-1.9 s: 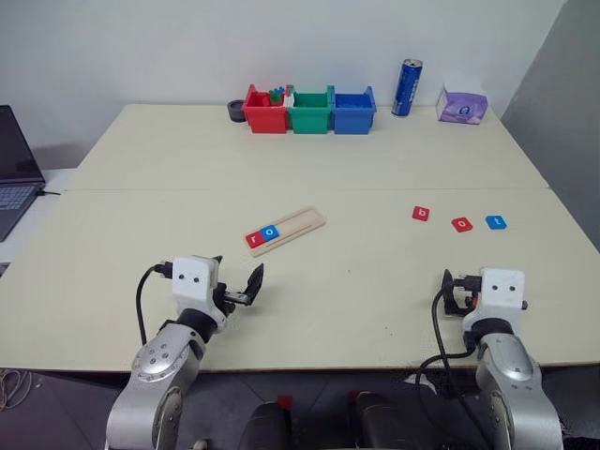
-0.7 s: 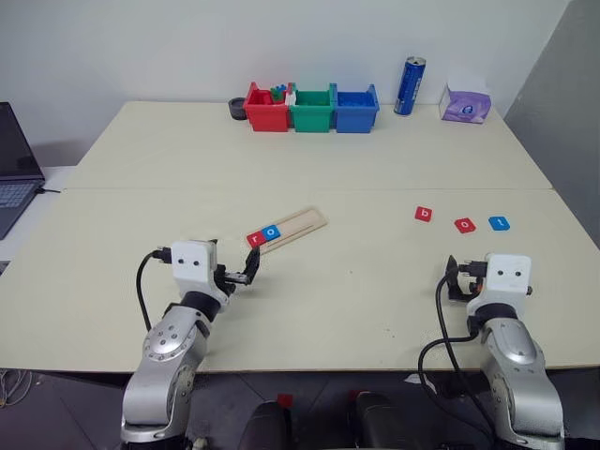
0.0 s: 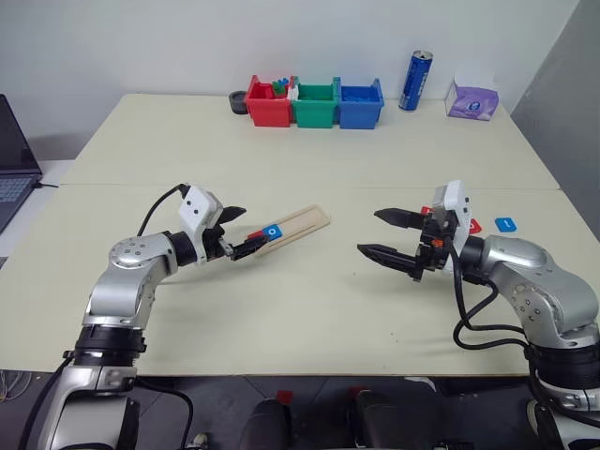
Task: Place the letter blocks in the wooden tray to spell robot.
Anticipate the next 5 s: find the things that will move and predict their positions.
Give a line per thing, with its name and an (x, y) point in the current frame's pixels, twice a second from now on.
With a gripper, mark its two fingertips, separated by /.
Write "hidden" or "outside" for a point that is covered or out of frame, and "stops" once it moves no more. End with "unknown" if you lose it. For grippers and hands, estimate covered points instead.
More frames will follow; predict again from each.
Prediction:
wooden tray: (288, 231) (288, 231) (288, 231) (290, 236) (297, 262) (303, 288) (312, 294) (314, 296) stops
red letter r block: (258, 239) (258, 239) (258, 239) (259, 243) (263, 264) (266, 286) (274, 292) stops
blue letter o block: (273, 232) (273, 232) (273, 232) (275, 236) (281, 261) (288, 285) (296, 291) stops
left gripper: (247, 210)/(269, 237) (257, 219)/(276, 245) (262, 222)/(279, 248) (267, 228)/(282, 254) (274, 249)/(282, 280) (281, 270)/(282, 306) (290, 277)/(290, 313) (291, 278)/(291, 314) (291, 279)/(290, 315) (291, 278)/(290, 320) (291, 279)/(289, 320)
right gripper: (357, 247)/(373, 214) (351, 246)/(368, 213) (348, 250)/(367, 217) (347, 252)/(367, 220) (348, 254)/(367, 221) (349, 256)/(367, 222) (359, 280)/(374, 241) (369, 298)/(380, 253) (373, 304)/(381, 258) stops

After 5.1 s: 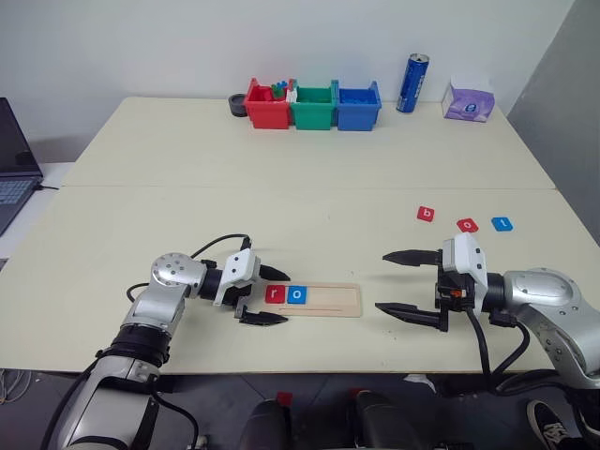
red letter b block: (427, 214) (427, 214) (427, 214) (427, 214) (427, 214) (427, 214) (427, 214) (426, 213) (424, 219) (417, 239) (406, 266)
left gripper: (291, 279)/(289, 320) (290, 280)/(289, 316) (290, 278)/(289, 315) (289, 275)/(288, 314) (296, 263)/(297, 301) (319, 235)/(329, 273) (337, 214)/(354, 252) (333, 215)/(350, 251) (330, 216)/(347, 253) (329, 226)/(344, 266) (329, 245)/(341, 289)
right gripper: (375, 305)/(382, 258) (374, 305)/(381, 259) (374, 305)/(381, 259) (374, 304)/(381, 258) (380, 287)/(395, 249) (399, 246)/(427, 229) (411, 211)/(450, 210) (411, 211)/(441, 213) (413, 219)/(434, 221) (407, 239)/(428, 240) (397, 266)/(417, 267)

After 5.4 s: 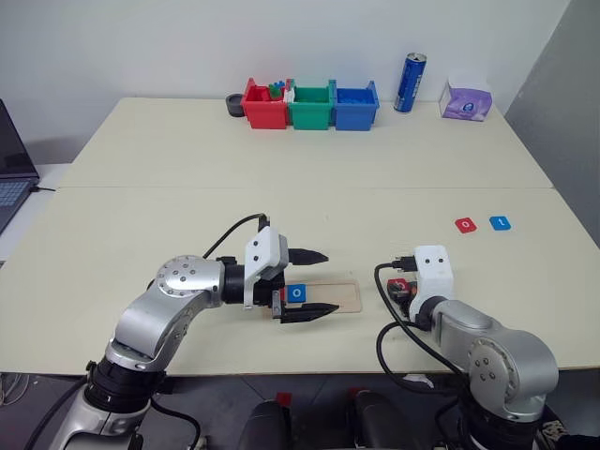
red letter b block: (397, 288) (398, 289) (398, 289) (400, 289) (400, 289) (400, 289) (375, 281) (330, 281) (327, 288) (321, 289) (318, 290)
left gripper: (329, 260)/(339, 307) (329, 258)/(339, 306) (330, 259)/(338, 306) (334, 268)/(338, 316) (339, 271)/(342, 319) (340, 271)/(343, 320) (320, 269)/(321, 318) (284, 272)/(287, 319) (278, 270)/(282, 315) (283, 268)/(287, 314) (283, 266)/(288, 311)
right gripper: (389, 287)/(409, 288) (395, 252)/(435, 245) (381, 284)/(401, 252) (384, 300)/(393, 262) (390, 309)/(396, 272) (393, 301)/(396, 278) (370, 291)/(372, 272) (327, 292)/(328, 271) (323, 298)/(324, 278) (317, 299)/(318, 278) (315, 302)/(316, 278)

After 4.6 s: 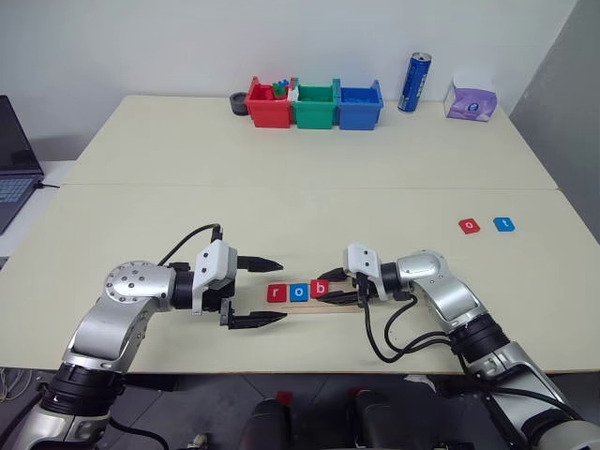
right gripper: (316, 299)/(317, 278) (314, 302)/(315, 278) (319, 299)/(321, 265) (321, 288)/(322, 263) (318, 285)/(319, 269) (316, 282)/(316, 276) (318, 285)/(318, 282) (322, 295)/(322, 292) (324, 297)/(324, 294) (324, 295)/(324, 292) (328, 291)/(328, 287)

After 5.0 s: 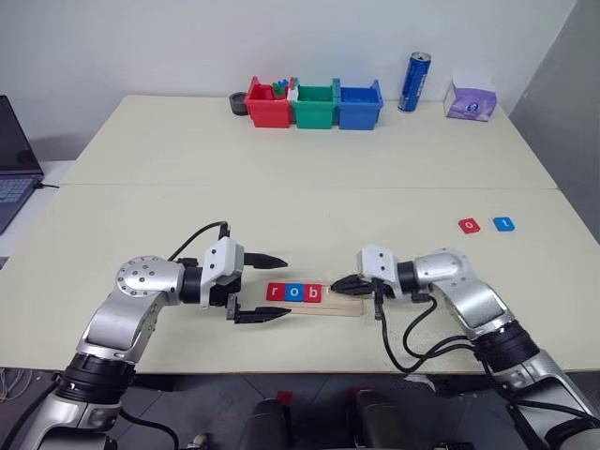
red letter o block: (469, 226) hidden (469, 226) (469, 226) (469, 226) (468, 230) (428, 265) (401, 287) stops
left gripper: (289, 265)/(292, 310) (335, 239)/(345, 285) (358, 228)/(374, 268) (381, 219)/(402, 257) (387, 214)/(409, 252) (390, 212)/(412, 250) (359, 239)/(374, 284) (339, 256)/(350, 303) (335, 254)/(344, 302) stops
right gripper: (330, 290)/(330, 286) (403, 227)/(407, 223) (437, 225)/(455, 216) (452, 224)/(476, 216) (456, 225)/(477, 219) (457, 230)/(476, 225) (417, 267)/(436, 260) (384, 283)/(416, 270) (386, 281)/(411, 256) (392, 303)/(402, 268) (395, 299)/(401, 272)

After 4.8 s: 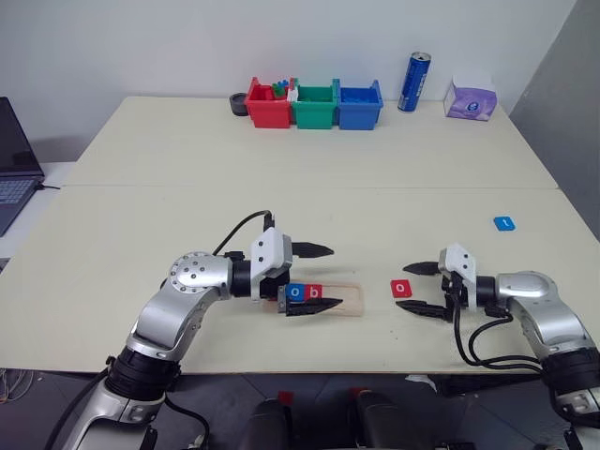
red letter r block: (276, 292) (276, 292) (276, 292) (276, 292) (275, 294) (276, 299) (276, 303) (277, 305) (277, 305) (272, 303) (268, 302)
red letter o block: (400, 289) (397, 285) (370, 289) (344, 293) (330, 292) (329, 288) (328, 284) (327, 282) (327, 282) (326, 288) (323, 293)
left gripper: (335, 252)/(343, 300) (335, 252)/(343, 300) (316, 256)/(323, 304) (298, 259)/(302, 307) (294, 261)/(296, 308) (297, 260)/(299, 308) (300, 260)/(302, 307) stops
right gripper: (396, 303)/(402, 269) (394, 294)/(398, 276) (368, 299)/(372, 280) (343, 303)/(345, 283) (330, 302)/(333, 279) (332, 296)/(337, 268) (334, 291)/(341, 257) (335, 273)/(341, 249) (336, 247)/(337, 245) (337, 263)/(338, 260) (338, 273)/(339, 270)

